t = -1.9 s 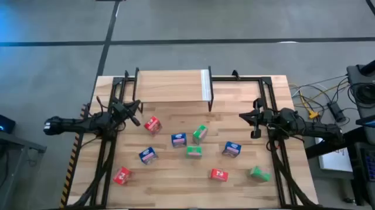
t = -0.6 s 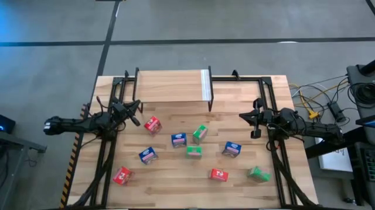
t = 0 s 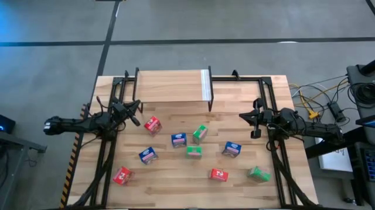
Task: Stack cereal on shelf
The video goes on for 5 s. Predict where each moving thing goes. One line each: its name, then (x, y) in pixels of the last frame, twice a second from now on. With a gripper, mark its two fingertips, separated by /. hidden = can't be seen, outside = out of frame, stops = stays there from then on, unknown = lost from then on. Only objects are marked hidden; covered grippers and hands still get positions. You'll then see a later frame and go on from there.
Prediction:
robot's left gripper: (140, 100)/(140, 100) (140, 101)/(140, 101) (138, 101)/(138, 101) (136, 101)/(136, 101) (137, 107)/(137, 107) (140, 115)/(140, 115) (141, 115)/(141, 115) (140, 111)/(140, 111) (140, 111)/(140, 111) stops
robot's right gripper: (236, 117)/(236, 117) (236, 117)/(236, 117) (237, 116)/(237, 116) (239, 110)/(239, 110) (228, 104)/(228, 104) (210, 105)/(210, 105) (208, 113)/(208, 113) (205, 117)/(205, 116) (205, 130)/(202, 121) (202, 135)/(198, 126) (201, 135)/(197, 126)

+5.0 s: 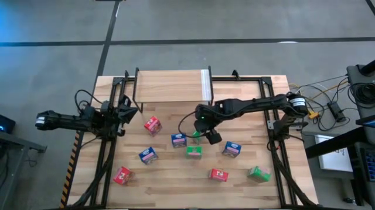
green cereal box: (200, 134) (200, 134) (200, 134) (200, 134) (200, 134) (198, 132) (192, 114) (195, 83) (197, 72) (197, 72) (194, 72)
robot's right gripper: (201, 135)/(197, 126) (201, 135)/(198, 125) (202, 137)/(198, 127) (202, 138)/(198, 129) (201, 137)/(198, 130) (200, 135)/(198, 128) (192, 116)/(191, 108) (194, 85)/(195, 77) (196, 74)/(198, 67) (196, 72)/(198, 65) (192, 73)/(193, 66)

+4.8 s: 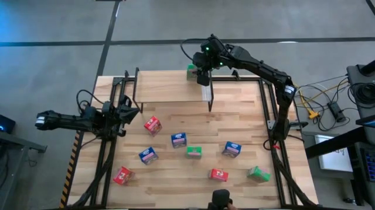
robot's right gripper: (193, 72)/(194, 65) (191, 72)/(192, 66) (192, 72)/(192, 65) (191, 73)/(193, 64) (190, 68)/(192, 60) (190, 83)/(190, 83) (193, 77)/(193, 77) (193, 77)/(193, 77) (189, 74)/(189, 74) (187, 80)/(187, 80) (191, 104)/(191, 104)

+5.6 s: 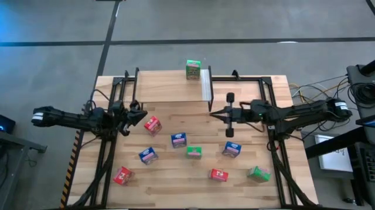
red cereal box: (153, 126) (153, 126) (153, 126) (153, 126) hidden hidden hidden hidden hidden hidden (160, 87)
robot's left gripper: (148, 113)/(148, 113) (164, 120)/(164, 121) (151, 127)/(151, 127) (150, 126)/(154, 128) (147, 121)/(154, 126) (148, 120)/(155, 126) (148, 120)/(154, 126) (149, 122)/(154, 126) (151, 125)/(155, 129) (162, 112)/(163, 118) (155, 81)/(156, 88)
robot's right gripper: (210, 113)/(210, 113) (220, 117)/(220, 117) (230, 116)/(230, 116) stops

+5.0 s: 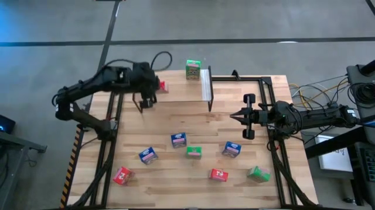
red cereal box: (160, 87) (150, 73) (148, 72) (149, 72) (149, 71) (149, 70) stops
robot's left gripper: (155, 81)/(156, 88) (144, 65)/(145, 72) (146, 64)/(146, 70) (145, 65)/(145, 70) (145, 65)/(146, 70) (145, 63)/(146, 70) (144, 62)/(145, 69) (144, 59)/(145, 66) (143, 56)/(144, 63) (151, 62)/(154, 69) (164, 99)/(165, 106)

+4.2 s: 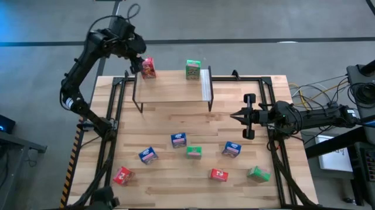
robot's left gripper: (142, 53)/(145, 60) (158, 75)/(159, 81) (168, 111)/(168, 118) (175, 134)/(175, 141) (177, 134)/(178, 142) (178, 134)/(179, 144) (178, 135)/(179, 144) (178, 136)/(179, 145) (178, 135)/(179, 145) (178, 137)/(179, 143) (178, 134)/(178, 141)

